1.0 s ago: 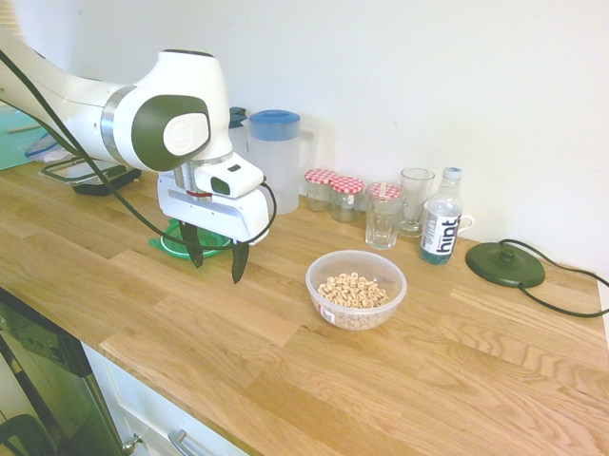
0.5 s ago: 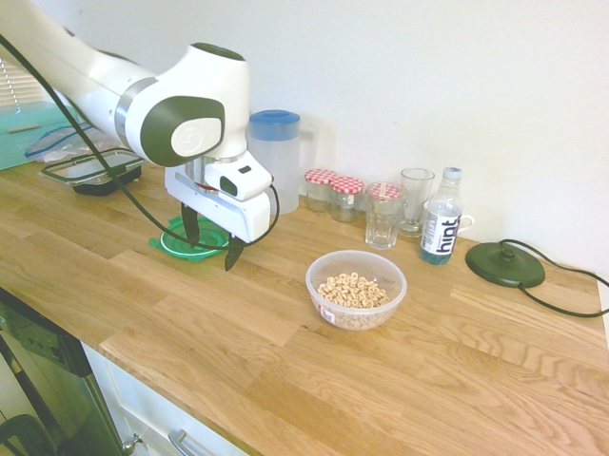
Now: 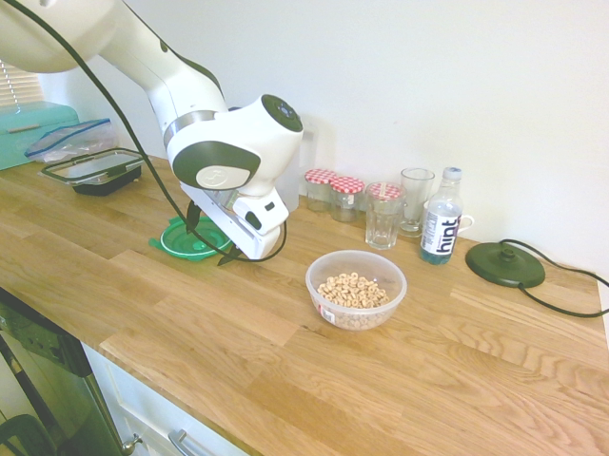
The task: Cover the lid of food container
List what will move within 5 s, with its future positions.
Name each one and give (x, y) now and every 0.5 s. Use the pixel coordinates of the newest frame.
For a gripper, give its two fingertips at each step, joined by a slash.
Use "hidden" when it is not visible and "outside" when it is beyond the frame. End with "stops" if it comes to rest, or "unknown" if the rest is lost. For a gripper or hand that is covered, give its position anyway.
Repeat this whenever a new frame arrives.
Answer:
green plastic lid: (194, 237) (194, 237) (194, 237) (193, 236) (191, 234) (187, 223) (197, 189) (252, 194) (302, 211) (341, 225) (371, 239)
gripper: (221, 262)/(194, 233) (210, 262)/(188, 231) (207, 258)/(187, 226) (206, 258)/(193, 236) (204, 257)/(197, 246) (201, 246)/(199, 244) (208, 194)/(207, 193) (275, 178)/(273, 178) (349, 172)/(347, 173) (383, 169)/(382, 170) (363, 206)/(363, 208)

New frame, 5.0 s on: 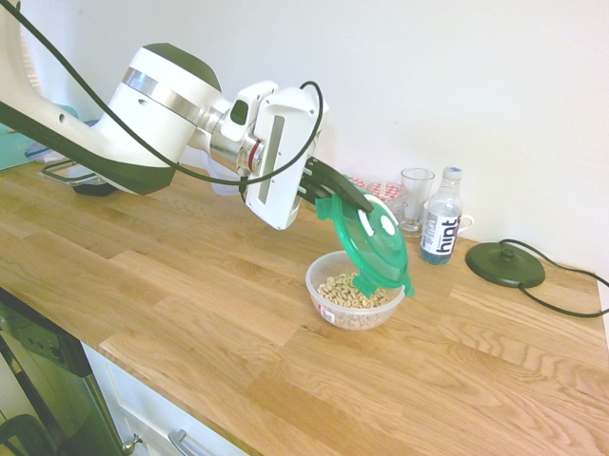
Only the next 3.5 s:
green plastic lid: (371, 239) (362, 251) (373, 247) (371, 250) (367, 254) (361, 260) (355, 266) (349, 272)
gripper: (363, 206)/(363, 208) (353, 220)/(352, 221) (365, 217)/(364, 218) (363, 222)/(362, 223) (357, 227)/(357, 228) (336, 234)/(334, 240) (293, 228)/(281, 246) (250, 201)/(220, 209)

